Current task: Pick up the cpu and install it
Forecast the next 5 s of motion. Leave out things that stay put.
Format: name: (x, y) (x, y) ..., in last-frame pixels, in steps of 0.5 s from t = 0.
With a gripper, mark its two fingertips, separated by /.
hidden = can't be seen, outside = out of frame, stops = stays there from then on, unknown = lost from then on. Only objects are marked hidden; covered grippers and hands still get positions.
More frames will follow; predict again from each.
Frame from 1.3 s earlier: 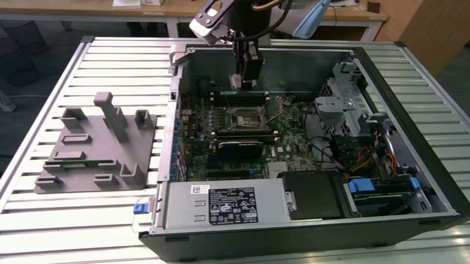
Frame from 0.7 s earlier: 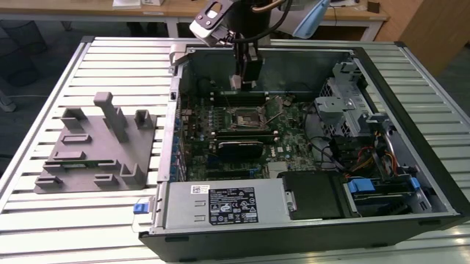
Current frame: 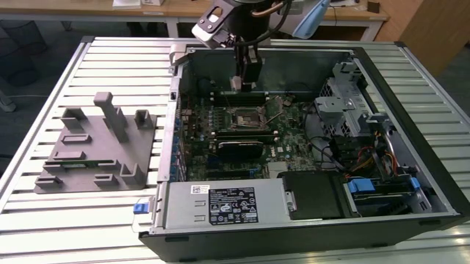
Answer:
silver CPU chip: (243, 83) (243, 85) (244, 87) (245, 90) (245, 92) (245, 92) (245, 93) stops
gripper: (245, 95)/(241, 81) (245, 97)/(241, 83) (246, 99)/(242, 86) (246, 102)/(243, 89) (246, 104)/(243, 90) (246, 104)/(243, 91) stops

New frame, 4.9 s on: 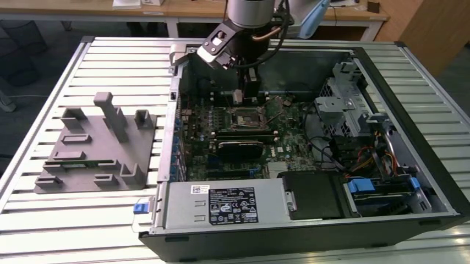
silver CPU chip: (245, 96) (245, 97) (246, 99) (246, 101) (247, 103) (247, 105) (247, 107) (248, 109) (248, 110) stops
gripper: (246, 107)/(243, 94) (246, 108)/(242, 95) (247, 110)/(244, 97) (248, 112)/(245, 99) (249, 115)/(245, 102) (249, 116)/(246, 103) (249, 118)/(246, 105) (249, 119)/(246, 106) (249, 120)/(246, 107) stops

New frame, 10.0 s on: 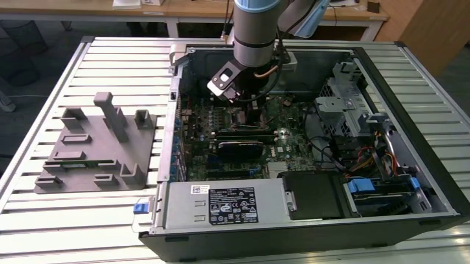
gripper: (249, 128)/(246, 114) (249, 128)/(246, 113) (249, 127)/(246, 112) (249, 124)/(246, 111) (248, 121)/(247, 114) (248, 118)/(247, 116) (248, 116)/(248, 116) stops

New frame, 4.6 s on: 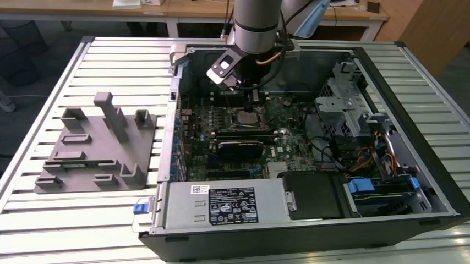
gripper: (248, 114)/(248, 114) (248, 113)/(248, 113) (248, 113)/(248, 113) (248, 112)/(248, 112) (248, 111)/(248, 111) (249, 108)/(249, 108) (249, 105)/(249, 105) (249, 106)/(249, 106) (250, 107)/(250, 107) (252, 106)/(252, 106) (253, 101)/(253, 101)

